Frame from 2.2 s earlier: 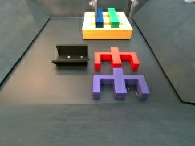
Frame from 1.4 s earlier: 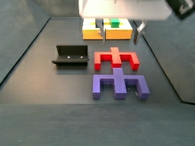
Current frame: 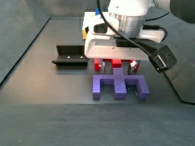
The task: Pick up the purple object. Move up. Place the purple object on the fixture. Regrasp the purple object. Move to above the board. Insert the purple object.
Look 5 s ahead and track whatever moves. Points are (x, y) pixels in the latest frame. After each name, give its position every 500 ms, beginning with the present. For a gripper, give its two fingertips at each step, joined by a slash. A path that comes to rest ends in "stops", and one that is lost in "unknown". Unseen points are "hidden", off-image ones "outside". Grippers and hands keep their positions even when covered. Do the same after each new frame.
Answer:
purple three-pronged block: (120, 83) (120, 82) (120, 81) (121, 77) (122, 73) (123, 68) (113, 57) (101, 44) (90, 30) (81, 30) (73, 34)
gripper: (103, 73)/(127, 74) (104, 75)/(128, 76) (111, 74)/(122, 74) (111, 73)/(122, 74) (111, 73)/(122, 73) (112, 65)/(122, 65) (108, 55)/(119, 56) (94, 33)/(106, 33) (85, 22)/(97, 22) (76, 20)/(88, 20) (69, 21)/(80, 22)

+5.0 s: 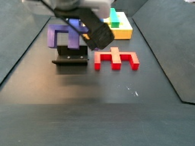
purple three-pronged block: (73, 34) (68, 41) (69, 44) (70, 47) (70, 49) stops
gripper: (69, 21)/(80, 22) (64, 30)/(74, 31) (65, 34)/(75, 36) (57, 32)/(79, 36) (55, 29)/(77, 33) (54, 29)/(76, 35) (54, 28)/(77, 33) (55, 30)/(78, 32) (57, 30)/(80, 30) (56, 31)/(78, 31) (58, 34)/(80, 34)

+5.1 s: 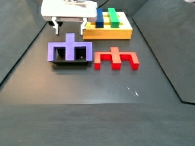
purple three-pronged block: (70, 49) (70, 49) (70, 49) (70, 49) (70, 49) (70, 49) (67, 43) hidden hidden hidden hidden
gripper: (58, 35)/(80, 35) (58, 39)/(80, 39) (58, 42)/(80, 42) (64, 42)/(74, 42) (66, 42)/(76, 42) (66, 42)/(75, 42) (64, 41)/(74, 41) outside outside outside outside

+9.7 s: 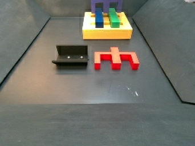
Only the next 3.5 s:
purple three-pronged block: (107, 4) (106, 5) (106, 6) (106, 8) (106, 9) (106, 10) (105, 11) (106, 12)
gripper: outside outside outside outside (102, 1)/(109, 1) (102, 2)/(109, 2) (101, 4)/(108, 3) (102, 6)/(109, 6)

